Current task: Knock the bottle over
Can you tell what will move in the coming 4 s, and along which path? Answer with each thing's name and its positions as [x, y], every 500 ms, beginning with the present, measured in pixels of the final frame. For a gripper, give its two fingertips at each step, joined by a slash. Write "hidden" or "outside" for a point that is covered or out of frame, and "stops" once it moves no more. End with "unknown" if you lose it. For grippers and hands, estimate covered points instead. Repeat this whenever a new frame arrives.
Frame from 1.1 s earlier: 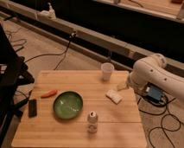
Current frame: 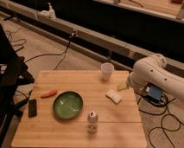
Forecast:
robot's right gripper: [120, 90]/[140, 89] [121, 90]/[139, 89] [126, 90]/[133, 90] [128, 96]/[129, 96] [123, 114]/[124, 113] [117, 128]/[119, 128] [115, 132]/[116, 132] [104, 134]/[105, 133] [97, 128]/[98, 128]

